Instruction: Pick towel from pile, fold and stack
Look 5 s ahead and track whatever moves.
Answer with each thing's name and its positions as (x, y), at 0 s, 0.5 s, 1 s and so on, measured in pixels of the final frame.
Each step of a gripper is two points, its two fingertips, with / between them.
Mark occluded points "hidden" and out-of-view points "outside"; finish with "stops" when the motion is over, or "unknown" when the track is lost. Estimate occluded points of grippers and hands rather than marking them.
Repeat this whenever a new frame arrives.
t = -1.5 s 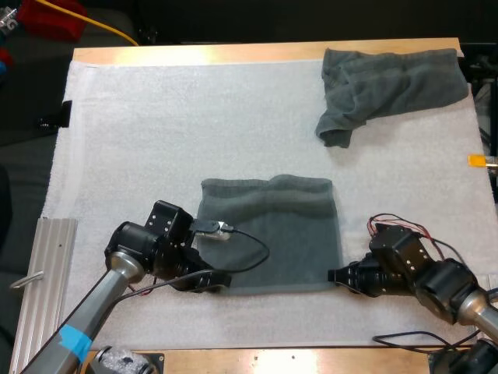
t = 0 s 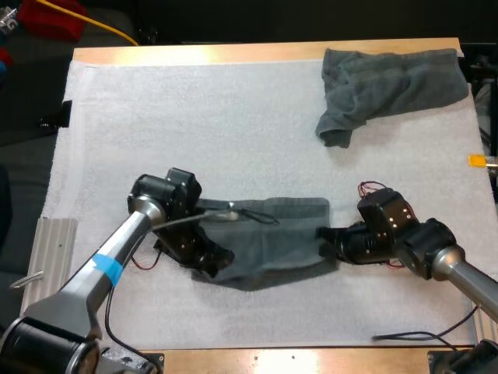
dark gray towel: (264, 242) (264, 237) (264, 232) stops
robot's left gripper: (218, 266)/(219, 266) (212, 238)/(213, 237) (216, 227)/(217, 227) (210, 225)/(229, 221) (208, 189)/(237, 186) (195, 188)/(226, 188) (176, 203)/(210, 208) (160, 237)/(195, 244) (160, 242)/(195, 249) stops
robot's right gripper: (324, 246)/(325, 246) (324, 223)/(324, 223) (325, 213)/(325, 213) (326, 209)/(332, 210) (307, 180)/(329, 183) (303, 196)/(325, 196) (321, 204)/(345, 201) (340, 221)/(367, 215) (357, 216)/(387, 208) (371, 213)/(397, 209) (356, 228)/(374, 226)

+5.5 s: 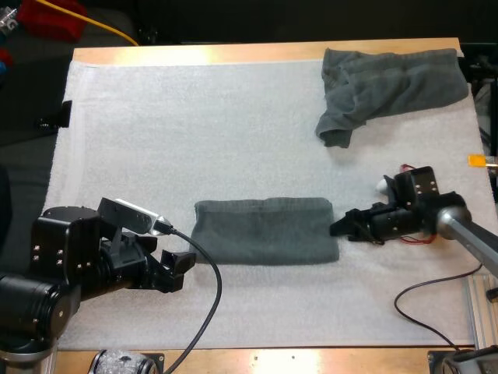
dark gray towel: (264, 231) (264, 231) (264, 231) (286, 229) (295, 225) (285, 226) (273, 229) (268, 228) stops
robot's right gripper: (334, 231)/(351, 229) (310, 230)/(326, 229) (315, 233)/(319, 232) (344, 226)/(345, 226) (348, 213)/(349, 213) (303, 210)/(304, 210) (274, 220)/(275, 220) (263, 221)/(264, 221) (257, 227)/(264, 227) (233, 219)/(248, 221) (216, 245)/(233, 245)

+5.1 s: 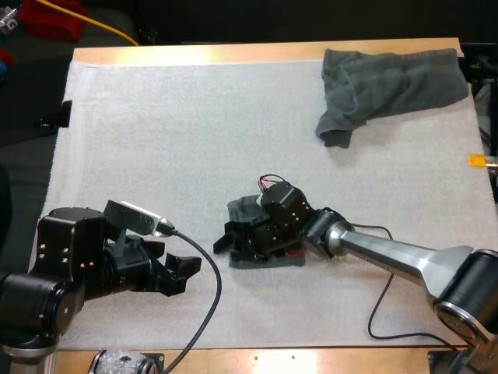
robot's left gripper: (167, 247)/(200, 254) (170, 248)/(202, 256) (171, 249)/(203, 256) (173, 241)/(205, 249) (179, 237)/(210, 243) (190, 220)/(220, 222) (204, 204)/(233, 199) (221, 217)/(247, 207) (230, 228)/(257, 218) (237, 231)/(262, 219) (255, 238)/(282, 228)
robot's right gripper: (217, 245)/(233, 245) (208, 237)/(222, 234) (237, 234)/(257, 225) (268, 239)/(289, 224) (288, 244)/(321, 220) (291, 245)/(324, 221) stops

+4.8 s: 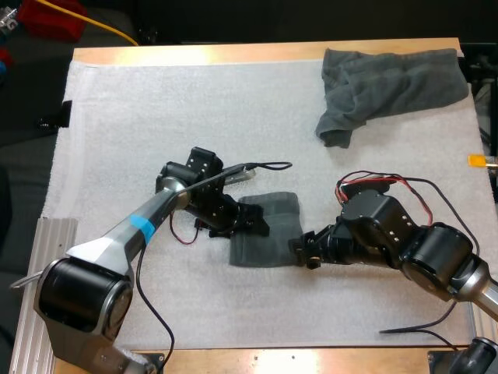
dark gray towel: (267, 230) (265, 232) (241, 231) (181, 217) (149, 217) (134, 217) stops
robot's left gripper: (250, 236)/(276, 226) (262, 238)/(272, 235) (237, 231)/(241, 231) (166, 215)/(170, 214) (137, 214)/(141, 213) (124, 214)/(130, 212) (96, 217)/(130, 210) (87, 197)/(123, 188) (95, 204)/(131, 194) (120, 221)/(154, 211) (124, 225)/(156, 217)
robot's right gripper: (292, 244)/(326, 220) (292, 244)/(326, 220) (292, 244)/(326, 220) (292, 244)/(326, 220) (291, 245)/(325, 221) (285, 243)/(317, 219) (285, 244)/(317, 219) stops

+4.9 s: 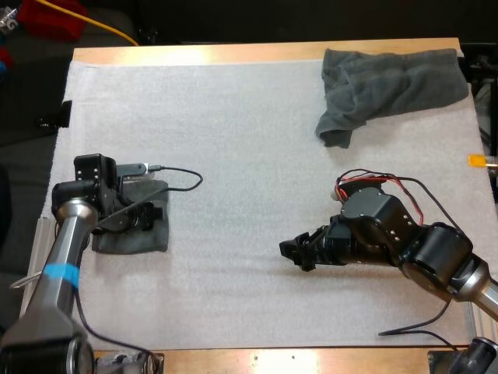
robot's left gripper: (121, 218)/(154, 209) (126, 233)/(159, 225) (112, 205)/(147, 197) (105, 209)/(143, 200) (109, 215)/(148, 208) (115, 220)/(154, 216) (110, 231)/(150, 227) (100, 256)/(142, 255) (89, 309)/(135, 314) (92, 321)/(139, 329) (85, 310)/(135, 321)
robot's right gripper: (283, 247)/(314, 222) (283, 247)/(314, 222) (284, 245)/(316, 220) (306, 216)/(342, 196) (365, 193)/(405, 181) (409, 202)/(453, 197) (437, 215)/(486, 210) (450, 237)/outside (468, 273)/outside (469, 303)/outside (462, 271)/outside

